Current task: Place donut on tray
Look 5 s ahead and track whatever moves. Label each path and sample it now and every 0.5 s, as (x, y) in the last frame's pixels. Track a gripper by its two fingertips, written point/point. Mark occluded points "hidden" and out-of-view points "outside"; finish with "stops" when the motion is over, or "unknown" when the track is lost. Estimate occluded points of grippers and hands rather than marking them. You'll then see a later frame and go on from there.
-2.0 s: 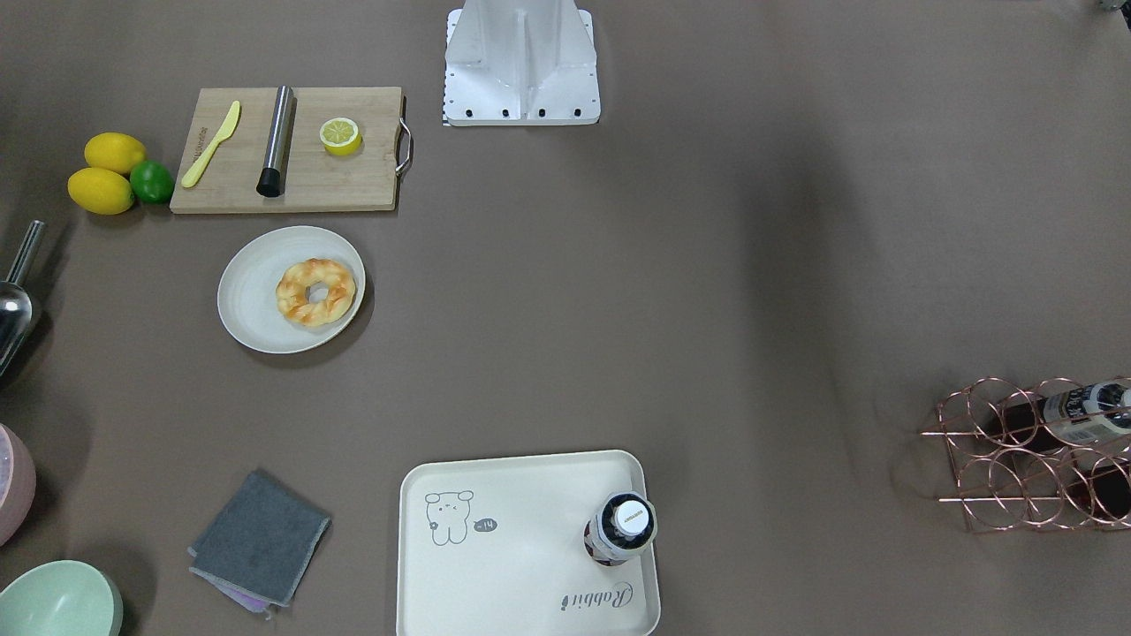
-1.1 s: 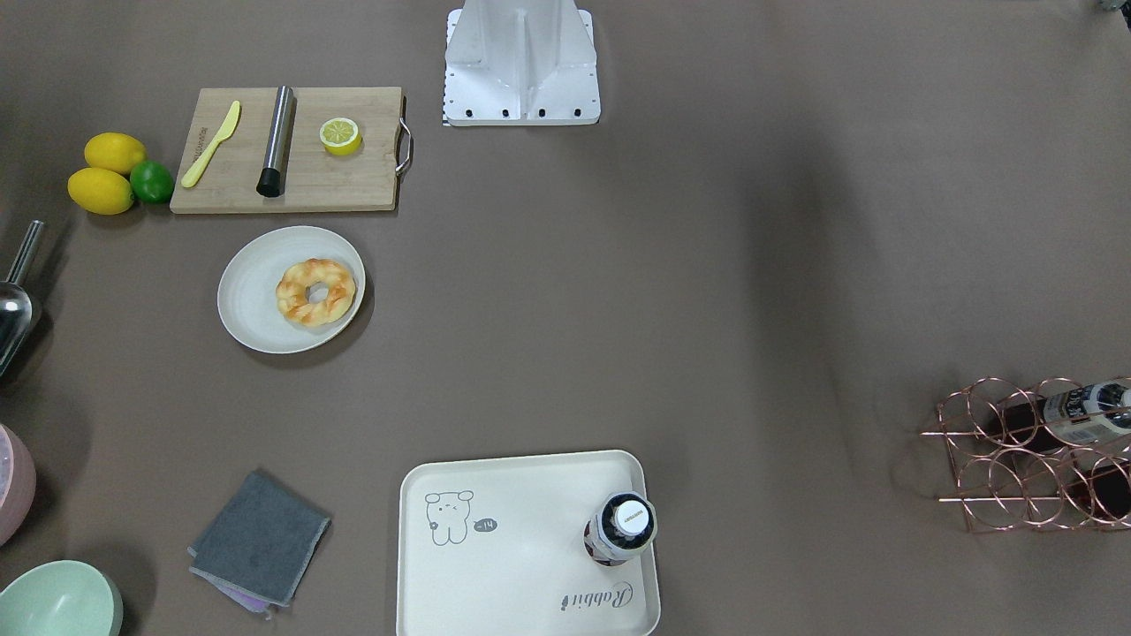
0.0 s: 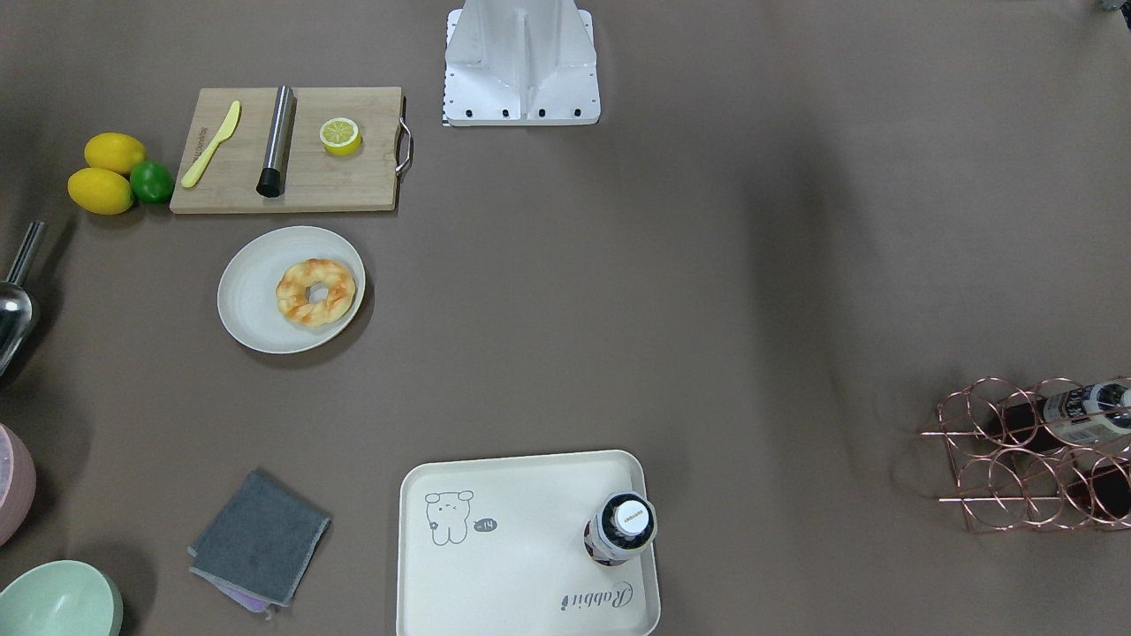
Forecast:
white round plate: (292, 290) (292, 290) (292, 290) (292, 290) (292, 290) (292, 290) (292, 290) (296, 291) (300, 292) (310, 299) (338, 320)
golden donut: (316, 293) (316, 293) (316, 293) (316, 293) (316, 293) (316, 293) (317, 293) (321, 294) (324, 295) (335, 301) (364, 324)
black robot gripper: outside outside (17, 265)/(16, 260) (98, 269)/(97, 260) (179, 272)/(178, 261) (244, 275)/(243, 263) (257, 280)/(255, 268) (252, 286)/(251, 276) (247, 291)/(247, 284) (251, 300)/(251, 295) (276, 317)/(276, 312)

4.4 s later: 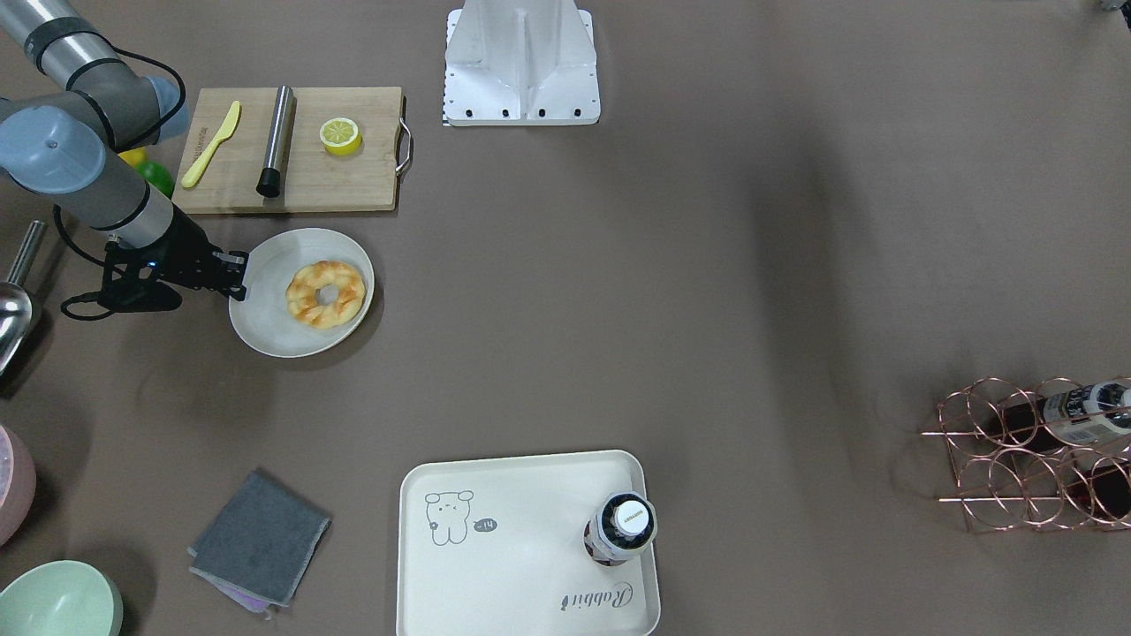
white round plate: (302, 293) (330, 314) (358, 335) (386, 359) (416, 413) (445, 467) (470, 514) (479, 530) (489, 547) stops
golden donut: (327, 295) (356, 318) (384, 340) (413, 366) (442, 420) (471, 475) (496, 523) (505, 543) (514, 563) stops
black robot gripper: (244, 295)/(244, 290) (269, 312)/(269, 307) (294, 329)/(294, 324) (319, 349)/(319, 344) (350, 397)/(350, 392) (381, 445)/(381, 440) (408, 488)/(408, 482) (418, 508)/(418, 501) (427, 528)/(428, 520) (393, 518)/(395, 508) (323, 482)/(325, 471)

